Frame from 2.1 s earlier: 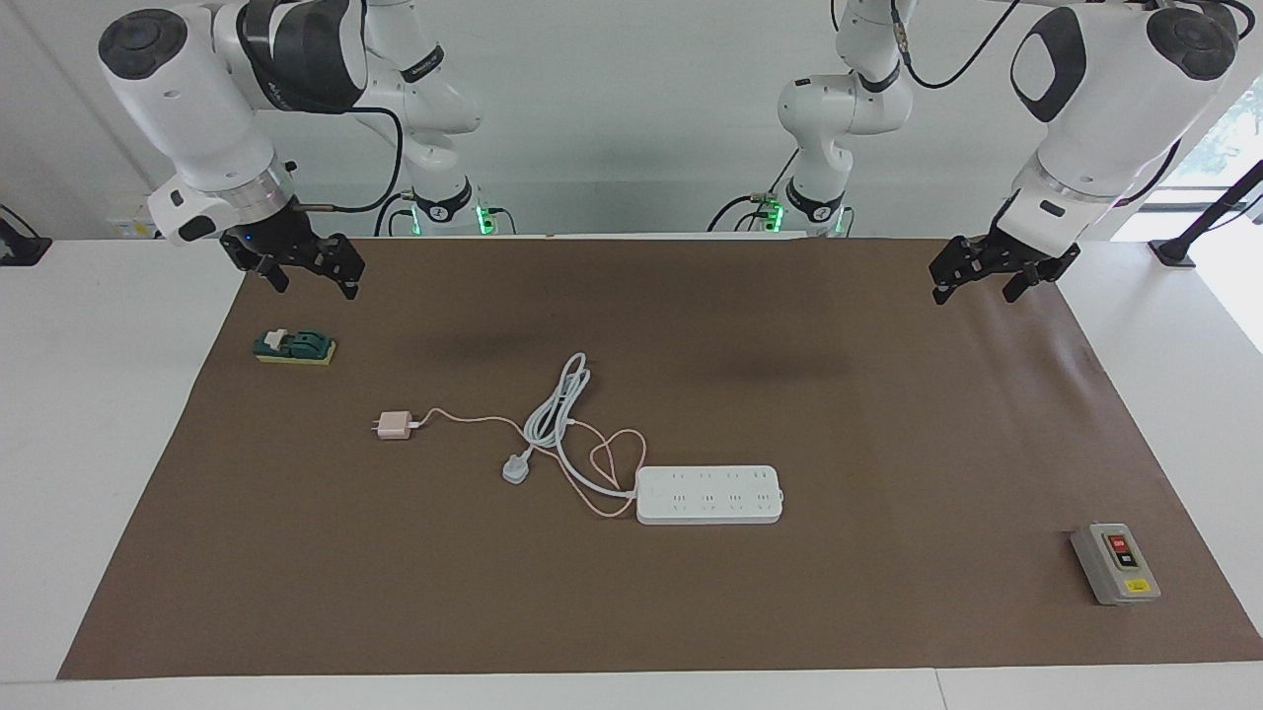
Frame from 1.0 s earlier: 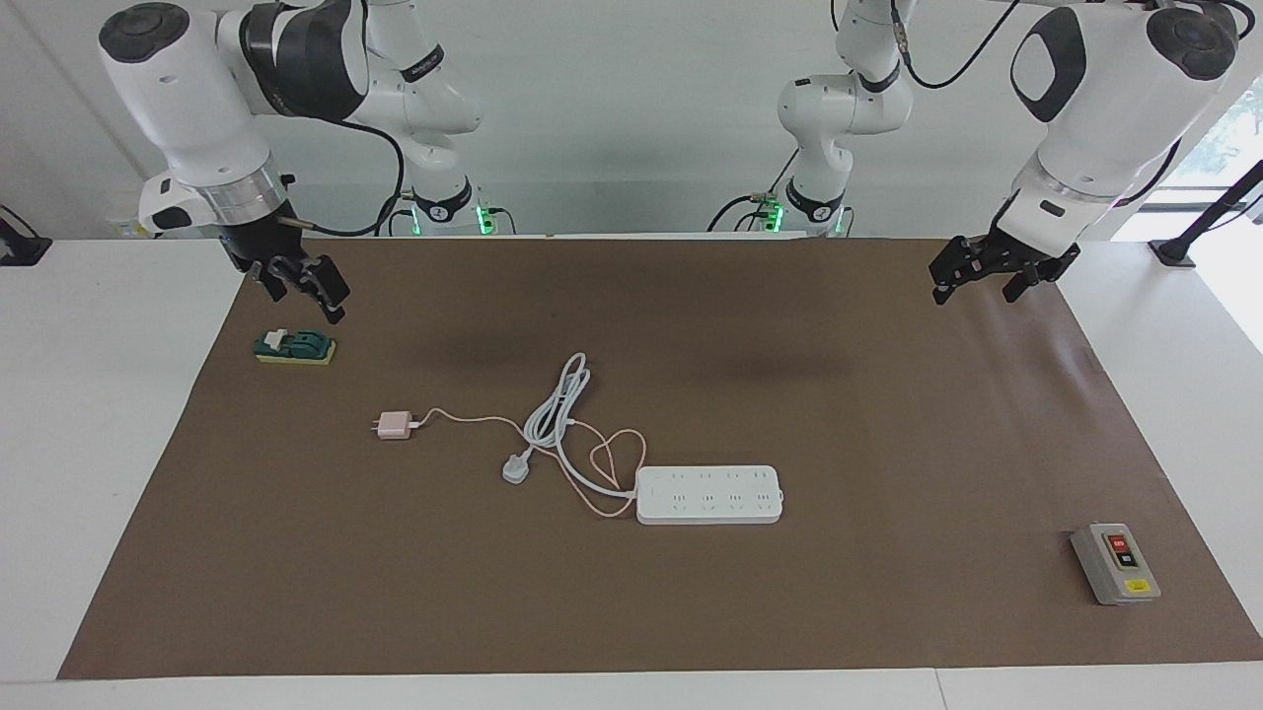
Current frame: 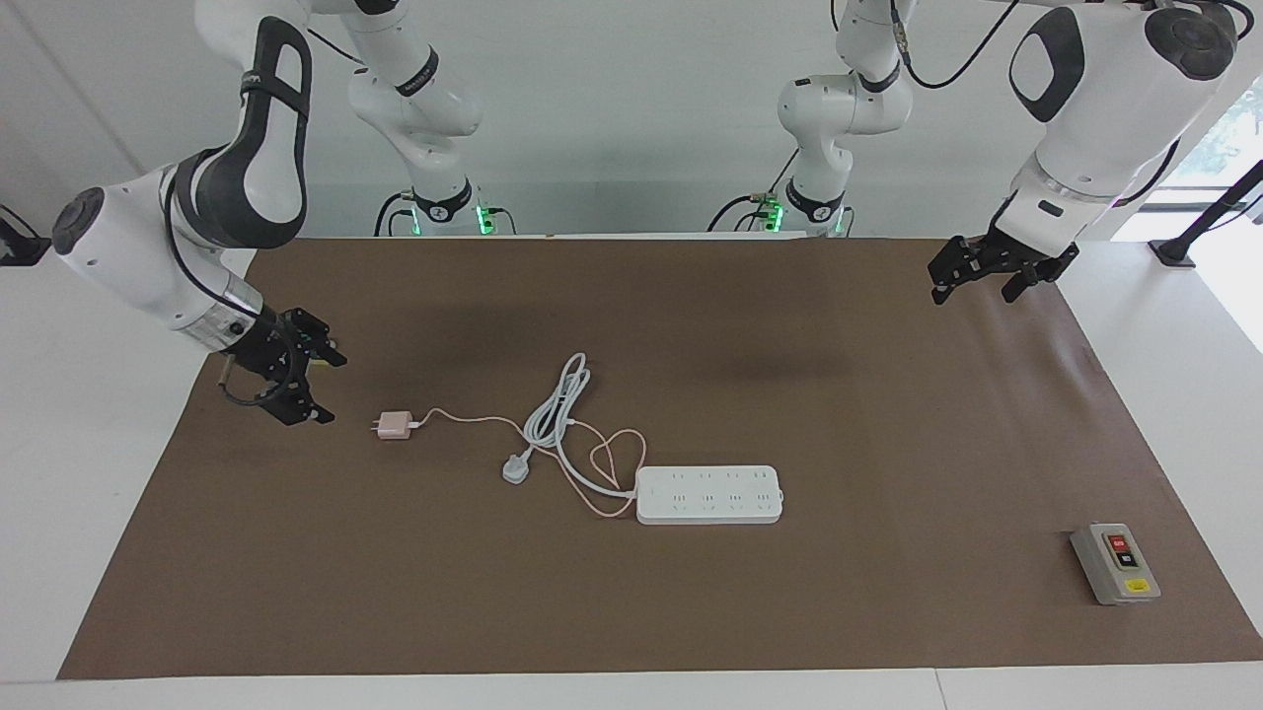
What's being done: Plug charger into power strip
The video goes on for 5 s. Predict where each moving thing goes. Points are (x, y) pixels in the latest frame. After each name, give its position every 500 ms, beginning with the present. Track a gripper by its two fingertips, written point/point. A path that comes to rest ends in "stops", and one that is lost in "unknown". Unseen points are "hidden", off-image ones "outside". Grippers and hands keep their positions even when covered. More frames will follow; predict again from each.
pink charger: (395, 424) (395, 424) (395, 424) (395, 424) (395, 424) (395, 424) (393, 423) (392, 425) (477, 411) (569, 389) (616, 377)
robot's left gripper: (941, 298)/(1006, 296) (935, 298)/(997, 298) (918, 307)/(967, 314) (897, 325)/(929, 342) (868, 334)/(881, 353) (852, 333)/(847, 351) (826, 347)/(812, 371) (766, 355)/(757, 382) (726, 364)/(721, 390) (693, 359)/(689, 385) (676, 365)/(674, 394)
robot's right gripper: (340, 365)/(329, 417) (369, 395)/(362, 447) (391, 397)/(386, 448) (394, 397)/(390, 446) (387, 400)/(385, 447) (395, 403)/(390, 448) (400, 414)/(397, 438) (392, 420)/(389, 444) (478, 408)/(481, 432) (571, 385)/(576, 409) (611, 371)/(616, 396)

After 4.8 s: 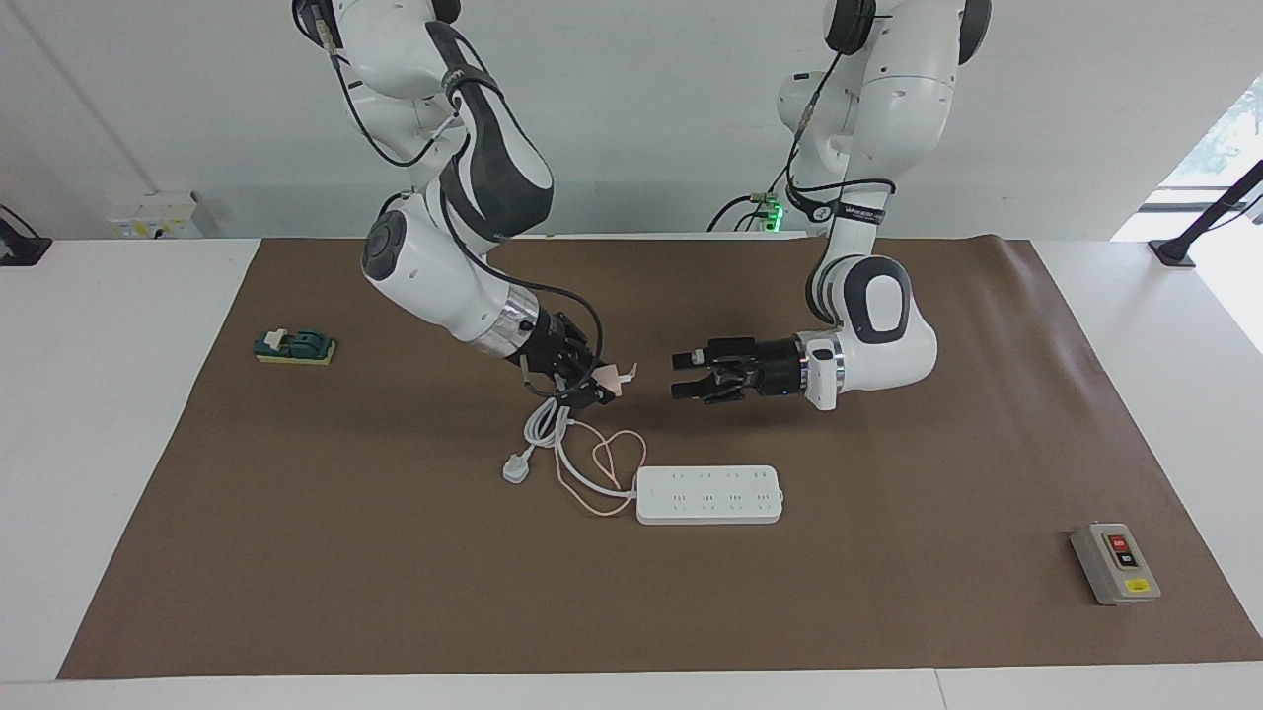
pink charger: (608, 379) (632, 375) (649, 379) (651, 381) (651, 381) (651, 383) (698, 384) (748, 395) (784, 426) (781, 457) (773, 468)
robot's left gripper: (677, 365)/(675, 392) (658, 357)/(656, 387) (653, 357)/(652, 386) (647, 369)/(646, 378) (648, 375)/(648, 376) (652, 377)/(652, 378) (699, 381)/(700, 382) (763, 388)/(764, 389) (794, 427)/(795, 428) (790, 457)/(790, 459) (782, 469)/(783, 470)
robot's right gripper: (602, 374)/(607, 398) (627, 370)/(632, 395) (645, 370)/(649, 395) (645, 370)/(649, 396) (646, 370)/(649, 396) (632, 360)/(636, 411) (526, 370)/(526, 424) (392, 369)/(418, 405) (304, 347)/(366, 352) (289, 322)/(356, 319) (281, 327)/(348, 325)

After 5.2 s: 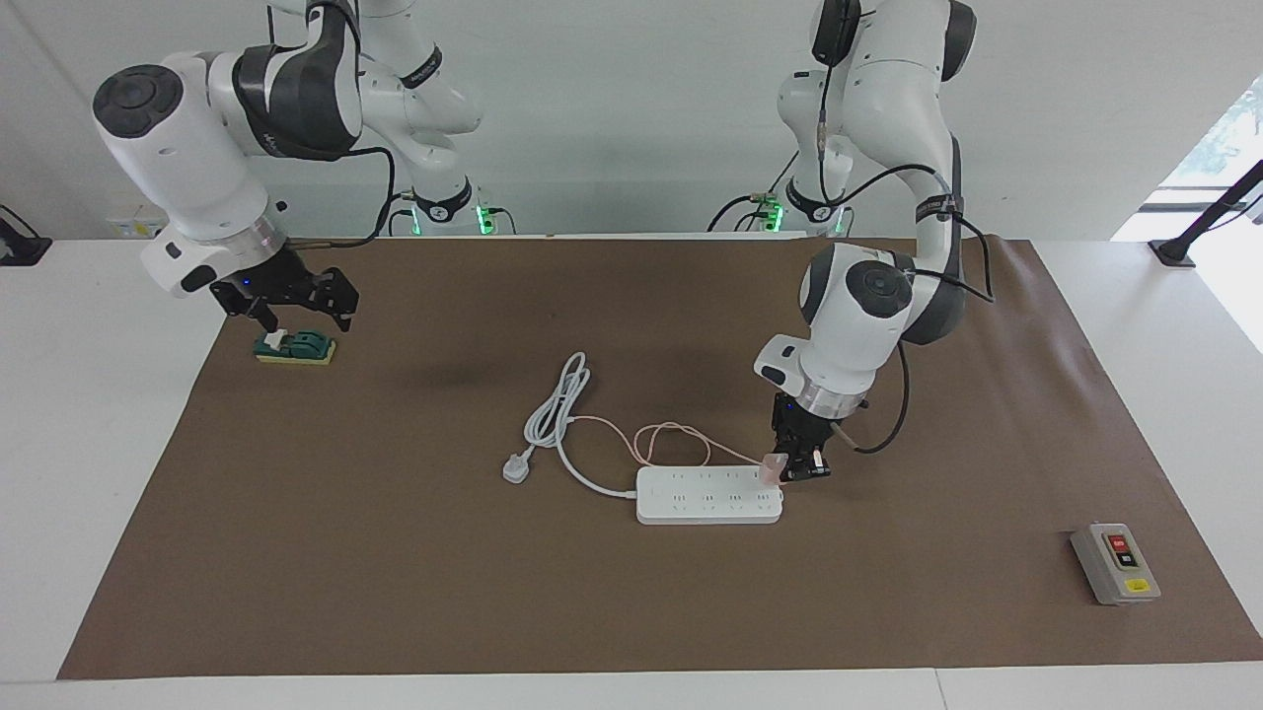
robot's right gripper: (276, 326)/(344, 326) (276, 326)/(344, 321) (281, 321)/(348, 316) (266, 294)/(337, 290) stops

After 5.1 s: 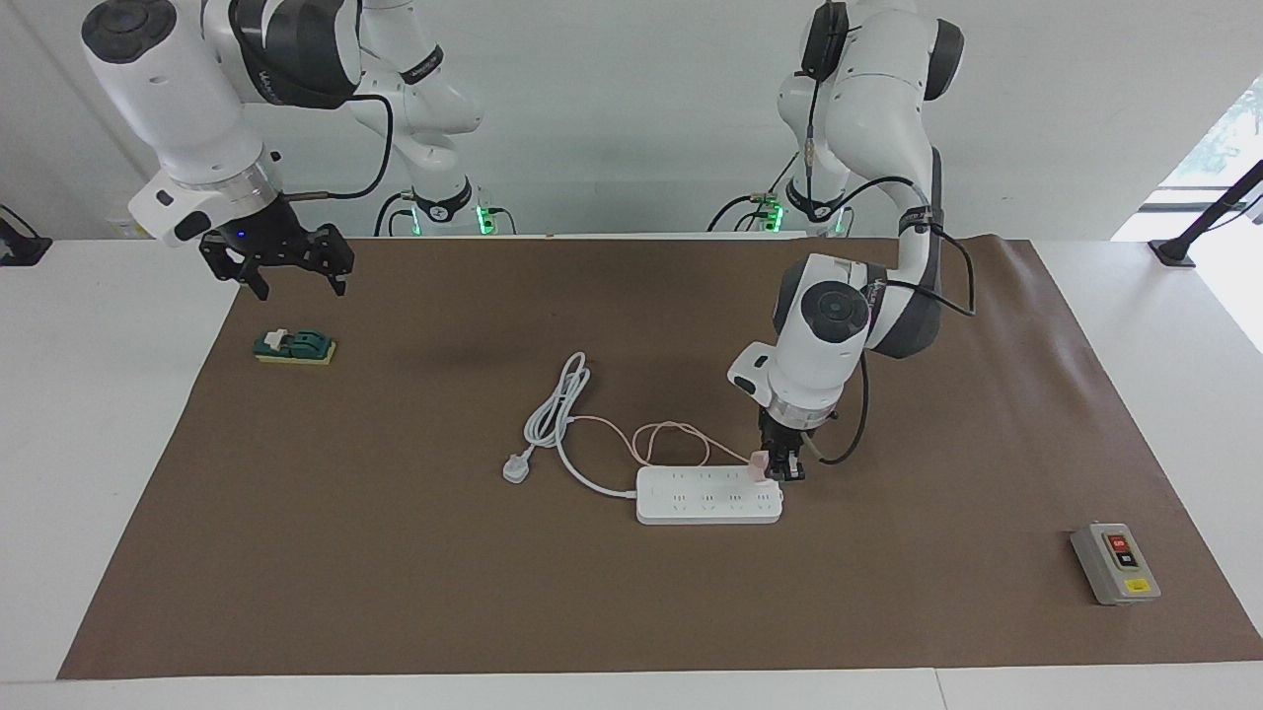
robot's left gripper: (769, 466)/(769, 467) (767, 467)/(767, 468) (766, 469)/(766, 470) (766, 469)/(766, 470) (766, 469)/(766, 470) (765, 470)/(766, 471) (765, 476)/(766, 477) (763, 468)/(767, 490) (760, 442)/(774, 495) (801, 334)/(841, 386) (880, 262)/(947, 280)

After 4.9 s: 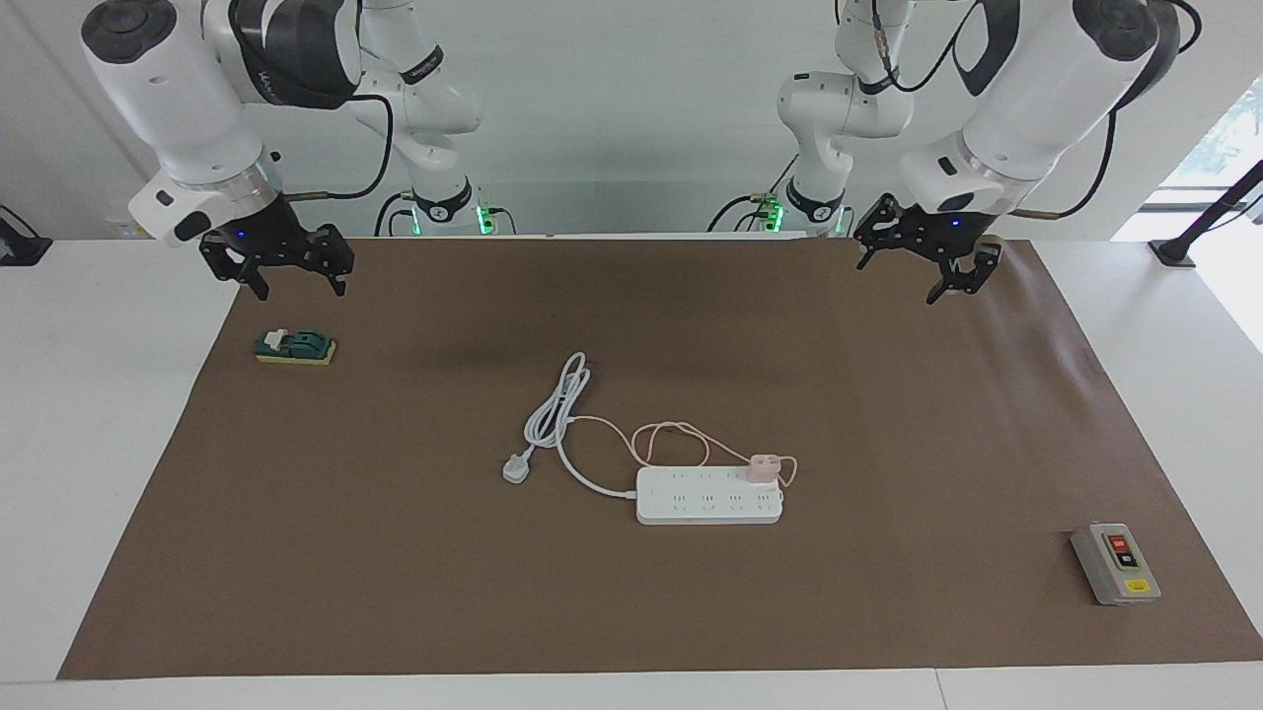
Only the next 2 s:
robot's left gripper: (866, 266)/(931, 295) (913, 255)/(976, 259) (927, 253)/(991, 246) (943, 275)/(1002, 265) (943, 260)/(1005, 254)

